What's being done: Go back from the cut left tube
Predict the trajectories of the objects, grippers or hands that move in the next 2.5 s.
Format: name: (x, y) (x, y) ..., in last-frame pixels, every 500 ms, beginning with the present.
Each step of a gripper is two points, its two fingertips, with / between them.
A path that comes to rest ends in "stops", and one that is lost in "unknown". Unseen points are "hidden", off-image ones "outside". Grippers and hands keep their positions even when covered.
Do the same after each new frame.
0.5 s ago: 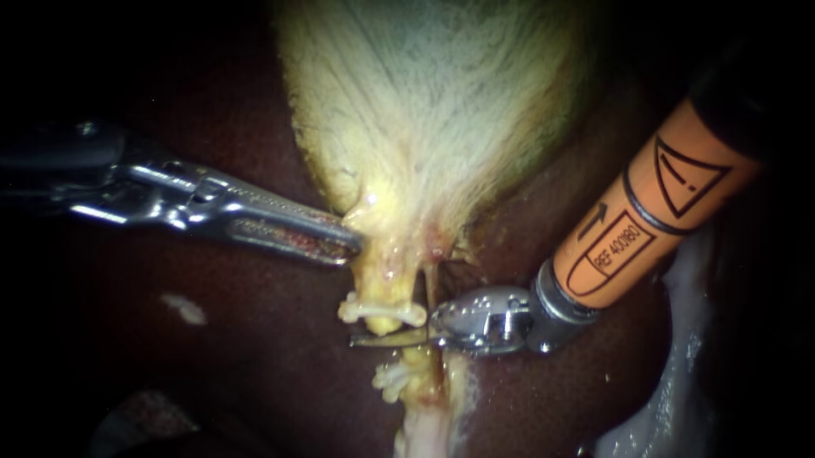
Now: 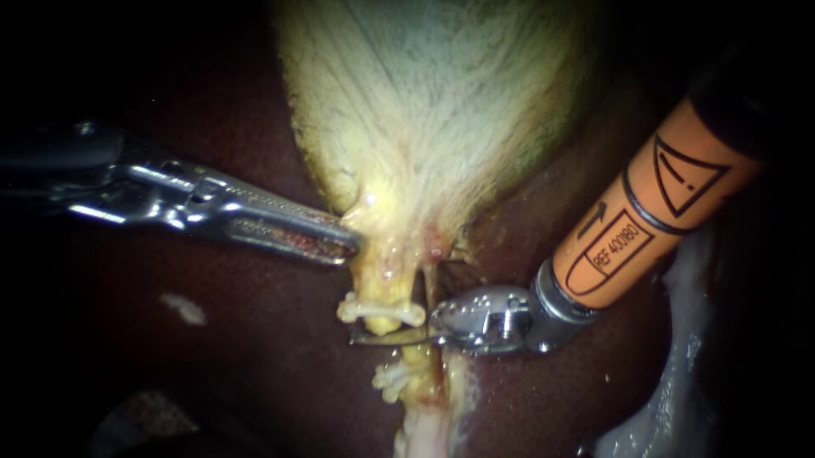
left gripper: (362, 240)/(352, 258) (360, 240)/(350, 257) (357, 238)/(347, 255) (361, 243)/(352, 258) (372, 252)/(362, 267) (382, 262)/(373, 276)
right gripper: (353, 338)/(350, 342) (355, 338)/(358, 365) (391, 342)/(400, 391) (437, 325)/(448, 385) (474, 292)/(485, 357) (511, 258)/(522, 328)

